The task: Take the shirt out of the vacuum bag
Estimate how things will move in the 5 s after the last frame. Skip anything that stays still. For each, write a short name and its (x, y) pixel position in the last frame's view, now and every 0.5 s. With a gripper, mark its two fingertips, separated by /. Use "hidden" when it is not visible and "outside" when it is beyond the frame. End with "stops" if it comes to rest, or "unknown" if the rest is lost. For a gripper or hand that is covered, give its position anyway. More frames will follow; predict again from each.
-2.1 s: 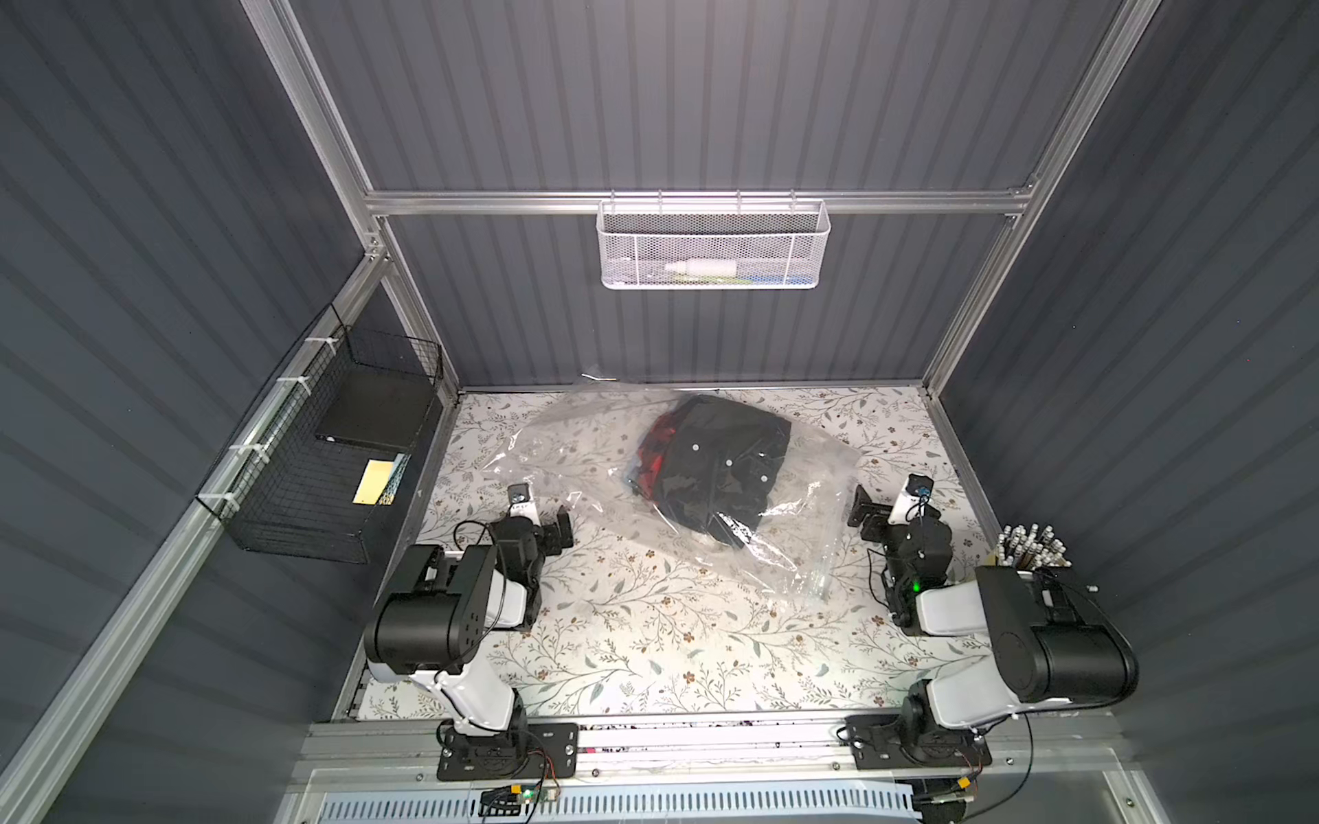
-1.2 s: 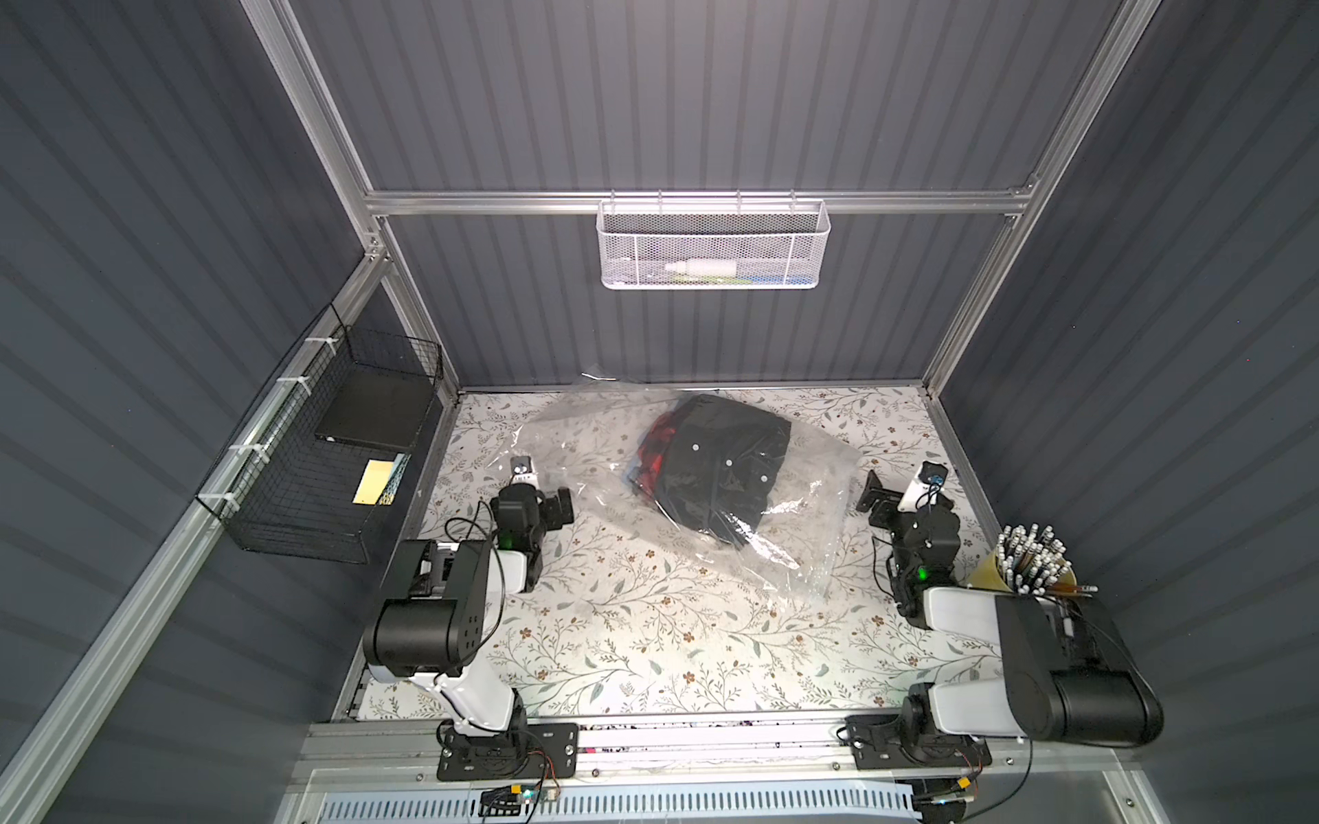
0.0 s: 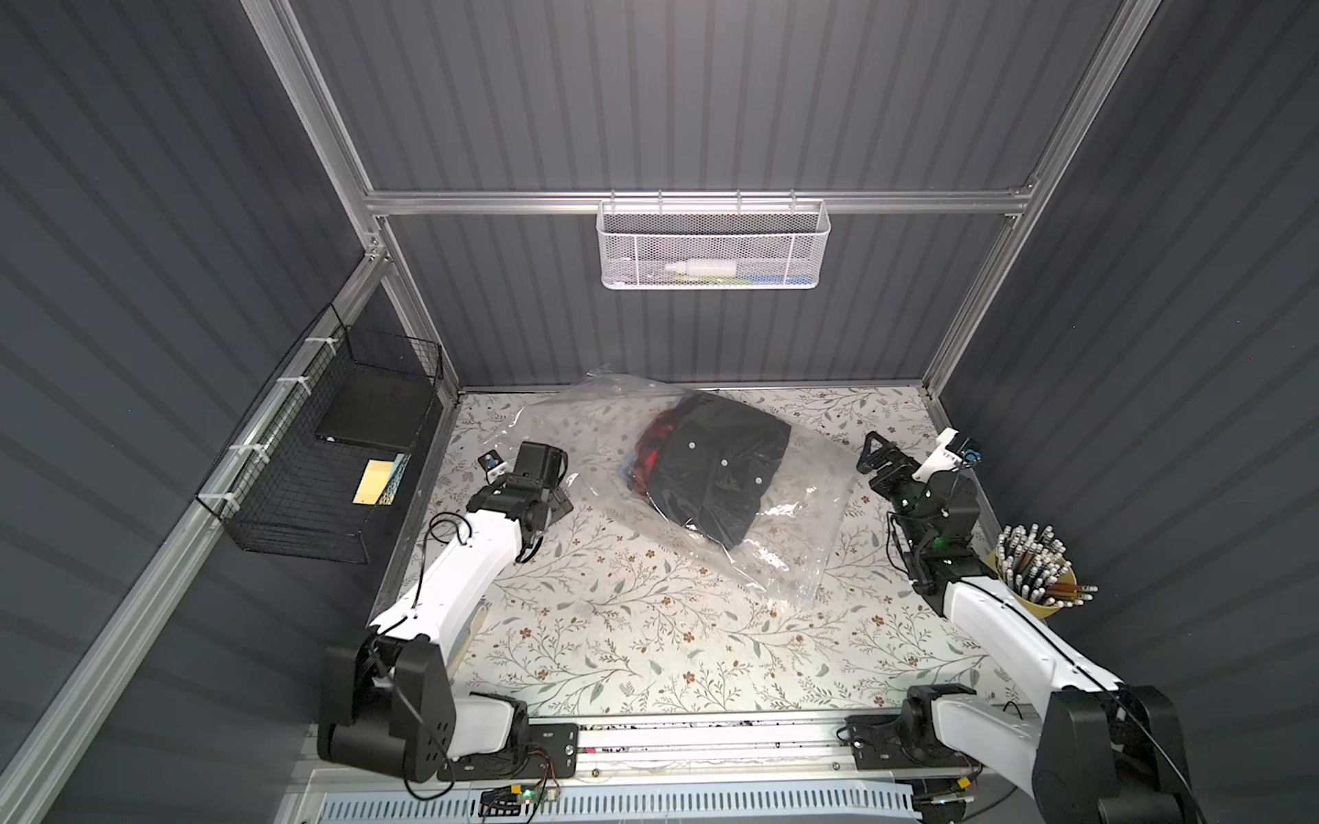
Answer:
robot's left gripper: (506, 530)/(550, 501) (578, 523)/(631, 503) (750, 501)/(806, 512) (786, 519)/(838, 540) (792, 515)/(810, 524) (777, 472)/(778, 473) (727, 459)/(728, 459) (717, 468)/(717, 468) (709, 474)/(710, 474) stops
robot's right gripper: (870, 434)/(906, 459) (874, 433)/(910, 460) (952, 419)/(987, 455) (964, 429)/(999, 466) (961, 432)/(994, 467) (912, 462)/(936, 493) (847, 479)/(861, 503) (788, 500)/(802, 514) (759, 478)/(773, 491) (742, 492)/(756, 504) (731, 493)/(745, 503)

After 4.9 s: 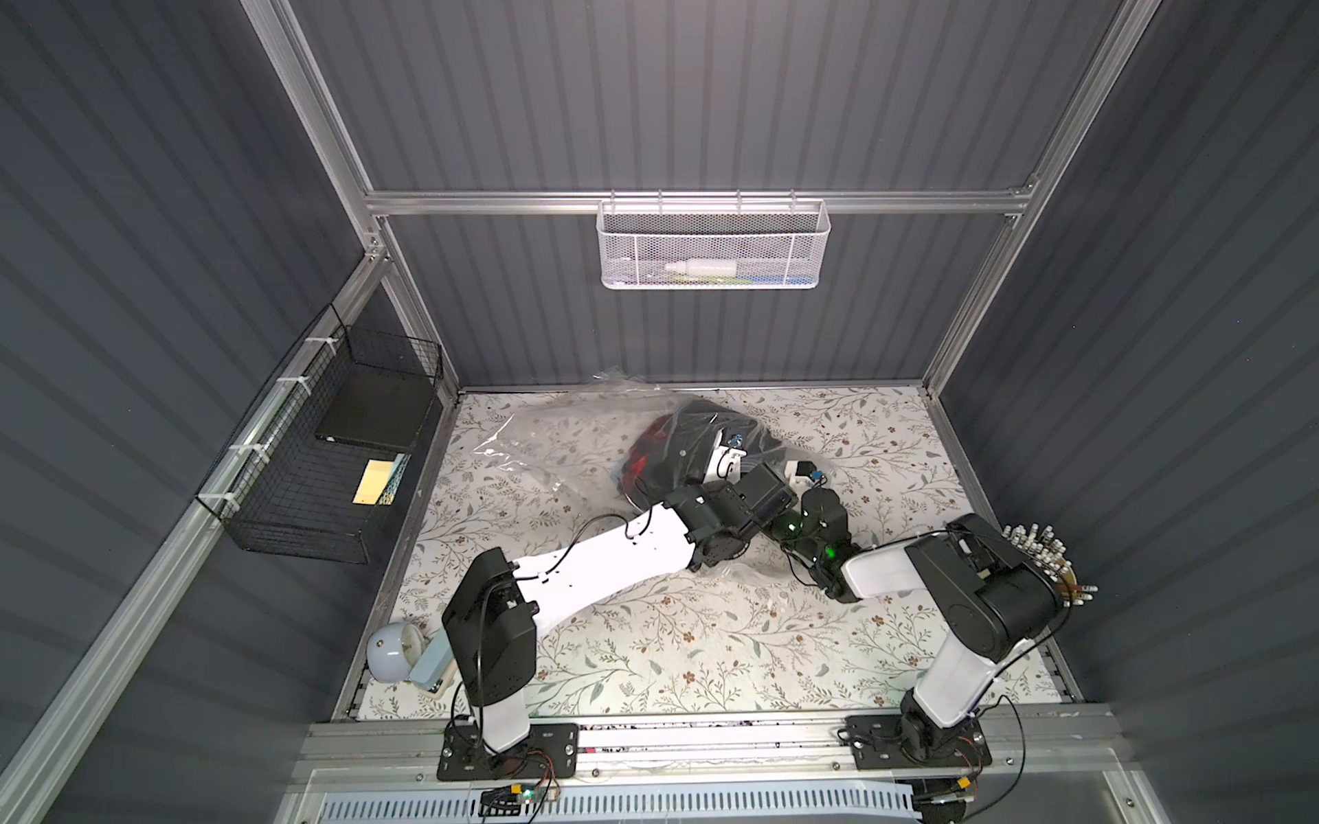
black folded shirt: (715, 466) (715, 466) (715, 466) (715, 466) (717, 467) (729, 479) (752, 501) (781, 513) (839, 455) (855, 426) (847, 425)
robot's left gripper: (705, 481)/(705, 481) (703, 483)/(704, 483) (702, 486)/(703, 486) (701, 489)/(702, 489) (700, 494)/(701, 494) (699, 496)/(700, 496) (699, 497)/(699, 497) (697, 497)/(698, 497) (683, 504)/(684, 504) (667, 503)/(668, 503) (644, 510)/(645, 510)
robot's right gripper: (732, 492)/(746, 502) (734, 492)/(744, 499) (744, 488)/(751, 491) (736, 487)/(747, 493) (740, 479)/(741, 479) (759, 496)/(761, 496) (785, 506)/(786, 506) (823, 487)/(824, 487) (887, 423)/(889, 423) (901, 393)/(903, 394) (887, 387)/(888, 389)

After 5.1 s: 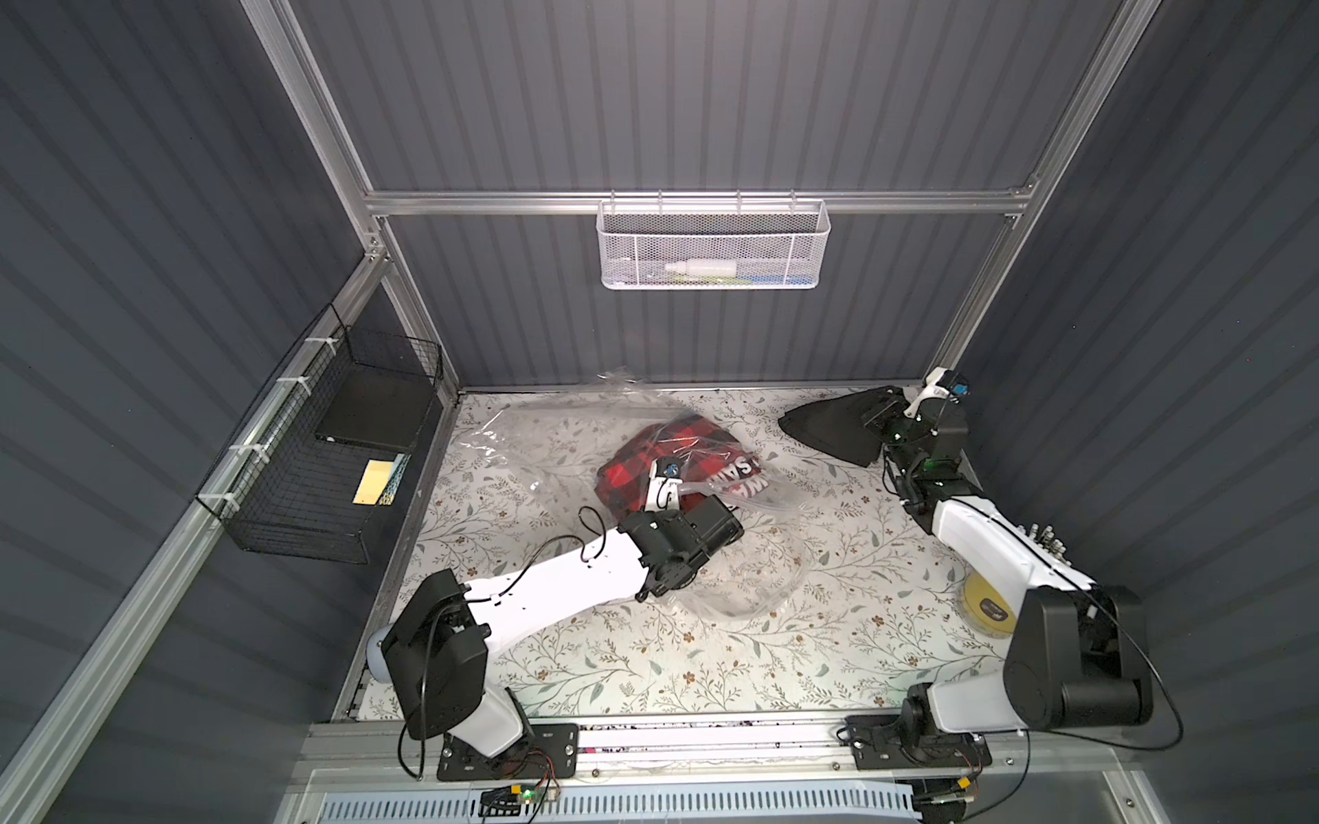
black folded shirt: (845, 424) (829, 454) stops
robot's right gripper: (880, 393)/(881, 394) (851, 441)/(852, 442) (846, 469)/(848, 470) (835, 484)/(847, 497) (858, 439)/(873, 455) (808, 486)/(823, 494) (758, 531)/(772, 538) (716, 528)/(730, 536) (700, 518)/(713, 526) (699, 511)/(711, 520) (696, 502)/(707, 511)

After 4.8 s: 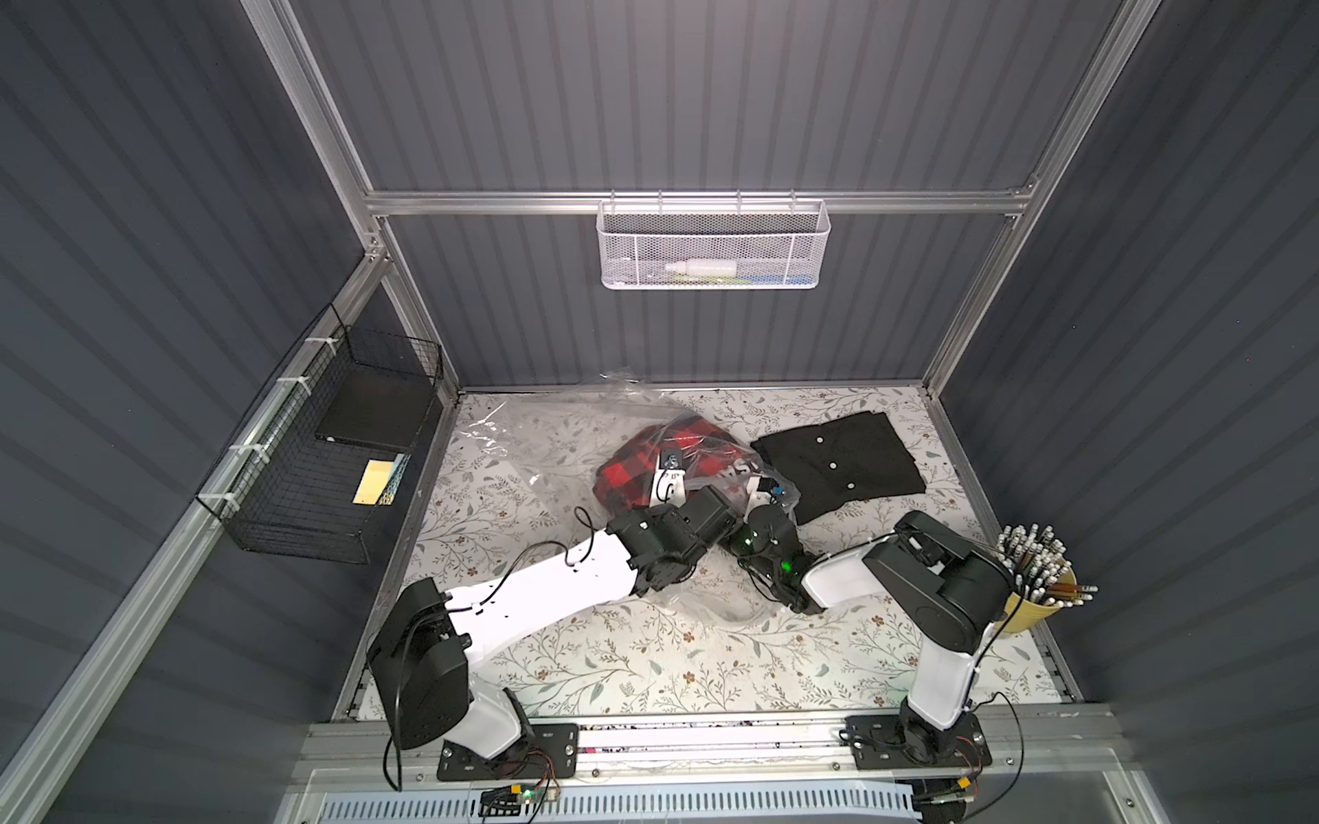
red plaid shirt with white lettering: (678, 474) (678, 474) (680, 474) (690, 488) (701, 502) (717, 519) (734, 536) (754, 541) (801, 509) (825, 479) (841, 452)
robot's right gripper: (698, 507)/(710, 516) (698, 498)/(705, 504) (700, 490)/(701, 491) (717, 507)/(718, 507) (735, 517)/(736, 517) (750, 521)/(751, 522) (770, 524)/(771, 524) (787, 517)/(788, 517) (826, 480)/(828, 480) (879, 413)/(880, 413) (897, 384)/(898, 385)

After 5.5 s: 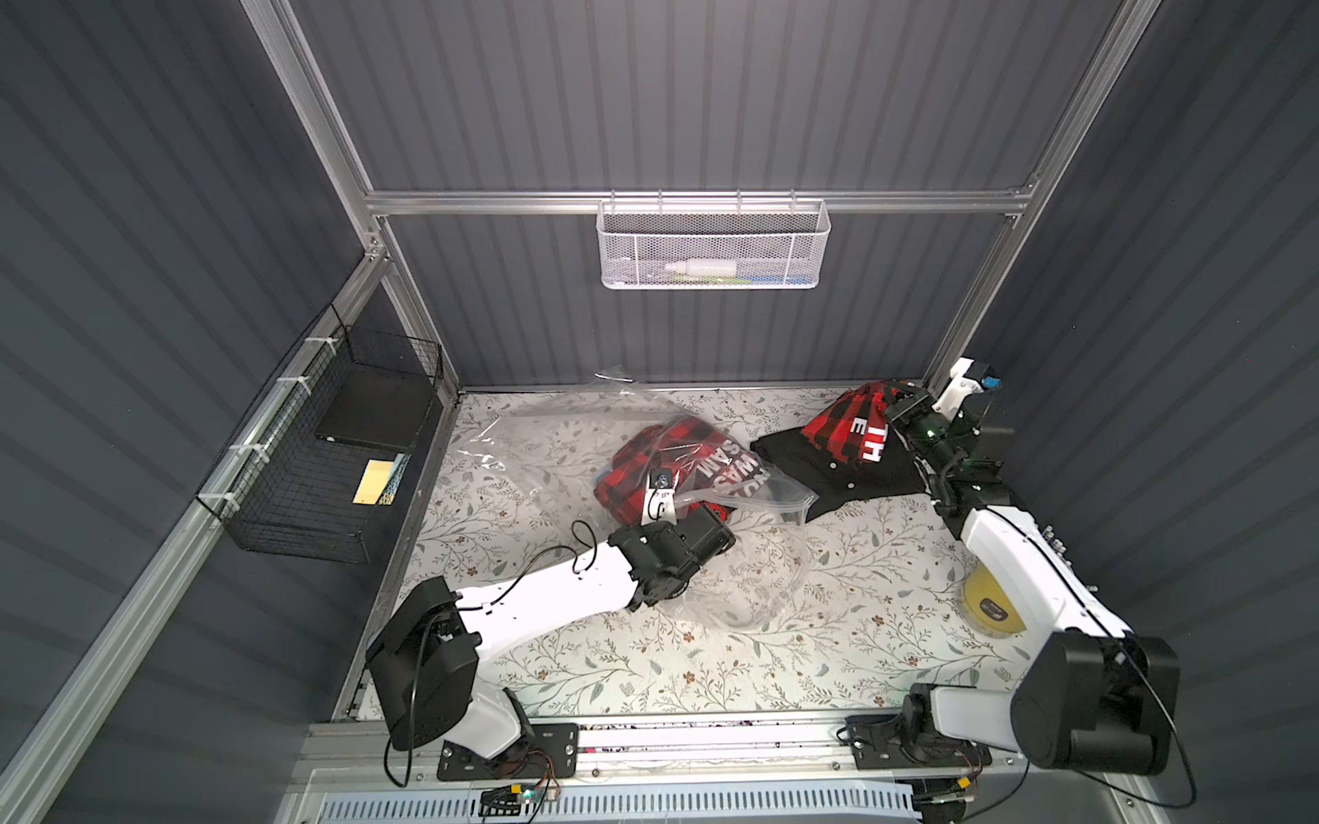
red plaid shirt with white lettering: (857, 424) (847, 430) (838, 431) (836, 433) (838, 443) (838, 446) (833, 448) (824, 452) (814, 455) stops
robot's right gripper: (888, 384)/(889, 385) (864, 397)/(865, 398) (860, 390)/(862, 392) (852, 425)/(853, 426) (853, 425)/(878, 446) (844, 457)/(870, 477) (843, 457)/(848, 460) (828, 441)/(830, 443) (802, 452)/(802, 454) (798, 488)/(803, 499) (847, 468)/(854, 491)

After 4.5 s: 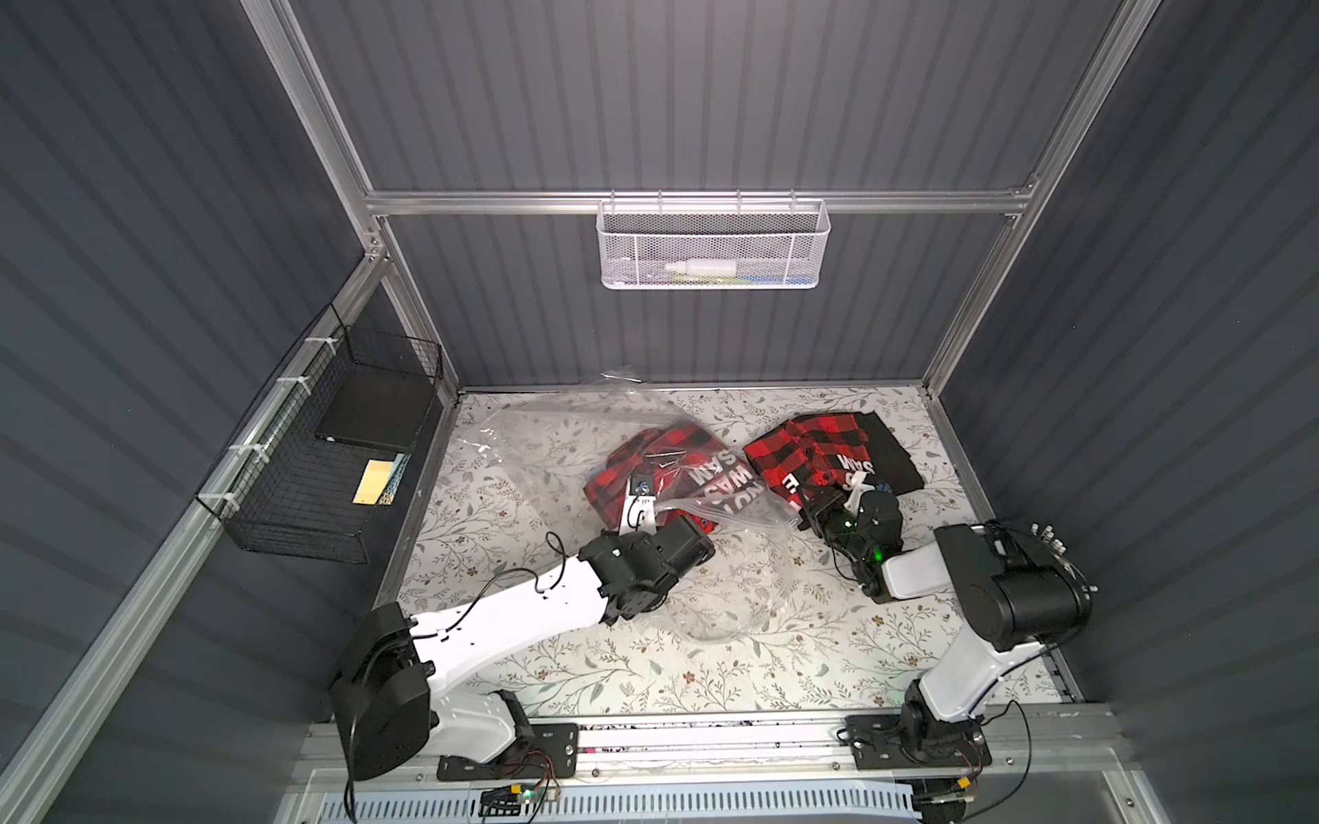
robot's right gripper: (798, 488)/(803, 499) (847, 468)/(854, 491) (841, 468)/(842, 493) (847, 476)/(847, 477) (864, 447)/(864, 448) (873, 464)/(874, 465) (856, 472)/(871, 485) (840, 456)/(858, 470) (820, 412)/(835, 427) (812, 443)/(825, 460) (822, 399)/(847, 418)

